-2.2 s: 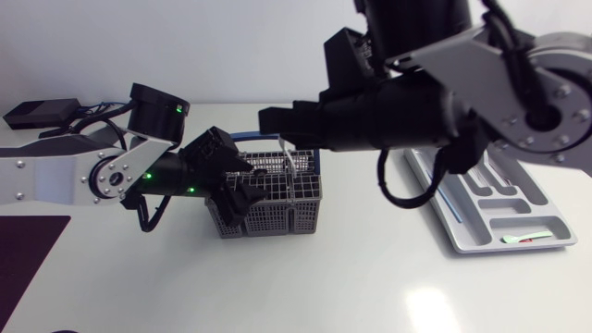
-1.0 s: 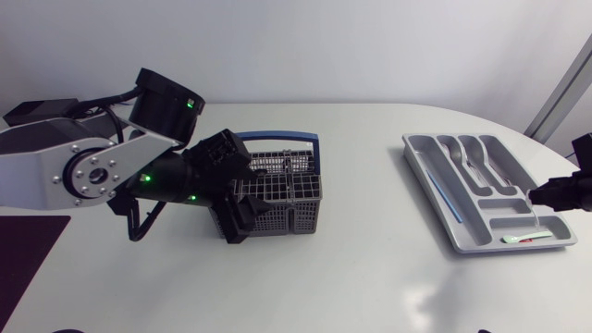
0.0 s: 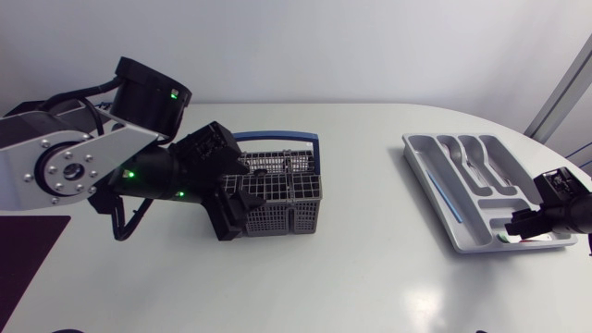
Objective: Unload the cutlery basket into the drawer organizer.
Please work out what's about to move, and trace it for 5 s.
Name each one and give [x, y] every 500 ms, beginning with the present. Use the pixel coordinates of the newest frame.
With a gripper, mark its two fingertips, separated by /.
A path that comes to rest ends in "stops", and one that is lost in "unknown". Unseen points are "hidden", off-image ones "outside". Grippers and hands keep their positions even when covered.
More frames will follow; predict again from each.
robot's left gripper: [247, 171]/[267, 212] [220, 157]/[243, 198] [197, 172]/[221, 210] [203, 171]/[228, 209] [209, 168]/[234, 205] [214, 168]/[238, 203] [216, 169]/[239, 204] [217, 170]/[240, 205] stops
robot's right gripper: [509, 225]/[533, 219] [443, 188]/[479, 174] [338, 194]/[366, 161] [283, 200]/[300, 160] [282, 193]/[285, 152] [271, 185]/[270, 153] [265, 179]/[264, 162] [264, 178]/[263, 167] [264, 174]/[264, 168] [261, 171]/[261, 169] [254, 166]/[253, 164]

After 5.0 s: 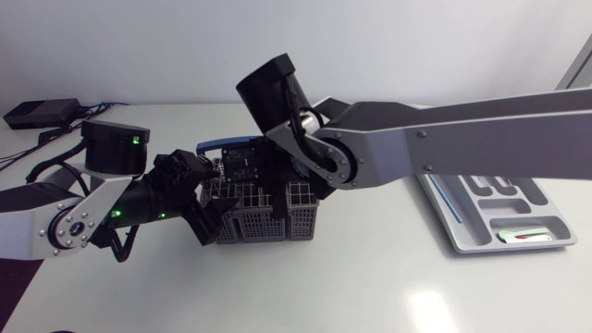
robot's left gripper: [219, 172]/[242, 207] [220, 170]/[244, 204] [229, 165]/[252, 203] [243, 179]/[260, 212] [251, 185]/[258, 194] [256, 182]/[261, 189] stops
robot's right gripper: [254, 166]/[253, 164] [256, 166]/[256, 165] [258, 168]/[258, 167] [260, 171]/[260, 169] [261, 171]/[261, 170] [264, 161]/[264, 159] [251, 149]/[251, 147] [266, 174]/[266, 165] [267, 188]/[269, 166] [270, 184]/[273, 165] [272, 179]/[273, 168]

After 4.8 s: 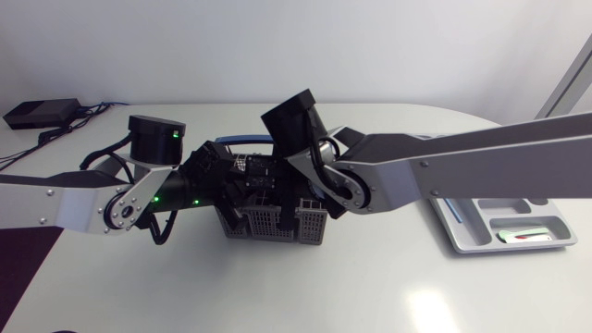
robot's left gripper: [257, 180]/[262, 187] [257, 180]/[262, 187] [257, 180]/[262, 188] [259, 184]/[264, 191] [259, 182]/[264, 189] [256, 175]/[261, 182] [242, 160]/[258, 178] [235, 154]/[257, 182] [235, 164]/[253, 193] [238, 174]/[244, 185] [242, 180]/[243, 182]
robot's right gripper: [271, 183]/[273, 168] [274, 178]/[274, 174] [271, 171]/[271, 171] [268, 169]/[268, 169] [271, 156]/[271, 156] [275, 149]/[275, 149] [270, 132]/[270, 132] [265, 124]/[265, 124] [258, 138]/[258, 138] stops

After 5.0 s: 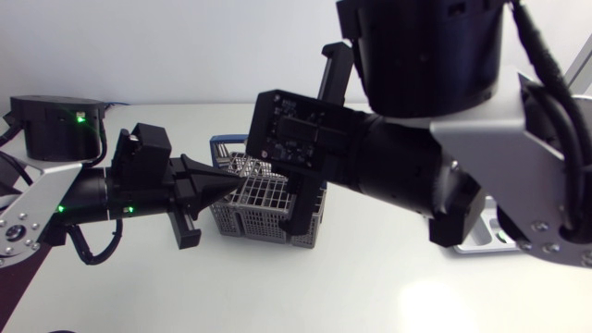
metal teaspoon: [246, 164] [229, 132] [222, 113] [215, 94] [213, 93] [213, 94] [213, 94] [214, 95] [215, 95] [253, 92] [361, 96]
robot's left gripper: [242, 180]/[243, 182] [232, 154]/[232, 154] [227, 126]/[227, 126] [225, 119]/[225, 120] [223, 118]/[223, 118] [223, 118]/[223, 118] [223, 118]/[223, 118] [223, 118]/[223, 118] [216, 115]/[228, 117] [187, 98]/[216, 102] [181, 108]/[212, 115]
robot's right gripper: [259, 134]/[259, 134] [270, 114]/[286, 85] [233, 104]/[257, 89] [213, 106]/[233, 97] [201, 90]/[218, 86] [204, 90]/[215, 87] [204, 96]/[213, 94] [206, 95]/[209, 95] [205, 96]/[205, 96] [250, 93]/[250, 93] [384, 102]/[384, 102]

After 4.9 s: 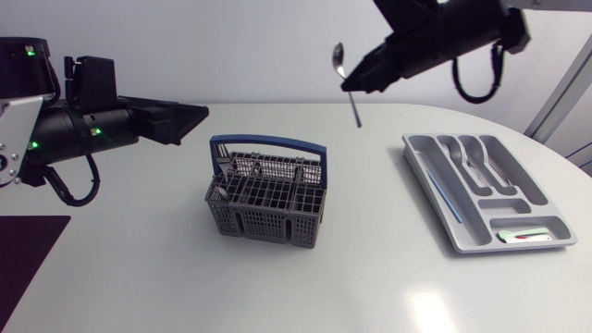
metal teaspoon: [348, 85] [415, 139] [481, 193] [535, 234] [527, 230] [524, 228] [524, 233] stops
robot's left gripper: [180, 105]/[211, 112] [190, 117]/[223, 129] [202, 126]/[236, 142] [206, 131]/[240, 148] [206, 132]/[239, 149] [206, 132]/[239, 149] [207, 135]/[240, 153] [193, 131]/[225, 156] [187, 135]/[209, 176] [198, 142]/[201, 195] [221, 164]/[208, 212]
robot's right gripper: [349, 92]/[349, 92] [485, 155]/[485, 155] [532, 232]/[531, 231] [529, 239]/[529, 239] [523, 231]/[523, 230] [519, 230]/[519, 230] [524, 243]/[518, 222] [469, 207]/[469, 170] [394, 220]/[394, 179] [367, 234]/[368, 192] [365, 246]/[366, 204]

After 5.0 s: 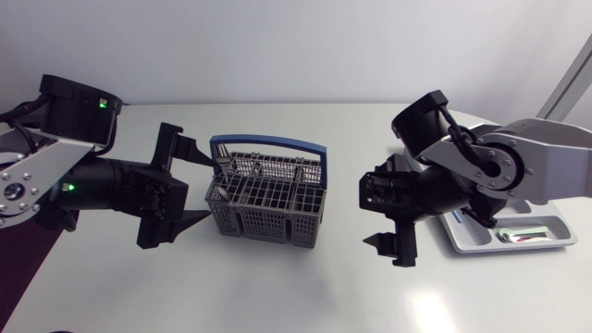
metal teaspoon: [233, 207] [233, 207] [233, 207] [233, 208] [234, 209] [232, 204] [219, 179] [206, 153] [224, 139] [286, 143] [330, 148]
robot's left gripper: [221, 164]/[208, 212] [230, 165]/[214, 210] [237, 166]/[218, 206] [238, 159]/[218, 197] [235, 171]/[213, 208] [235, 169]/[212, 207] [230, 152]/[209, 193] [212, 114]/[195, 165] [178, 70]/[182, 142] [259, 113]/[259, 113] [302, 128]/[302, 128]
robot's right gripper: [365, 246]/[366, 204] [365, 248]/[365, 207] [366, 247]/[366, 206] [368, 250]/[369, 209] [370, 254]/[370, 213] [372, 257]/[372, 216] [374, 253]/[374, 211] [371, 249]/[372, 204] [356, 237]/[365, 190] [348, 201]/[370, 153] [340, 176]/[358, 145]

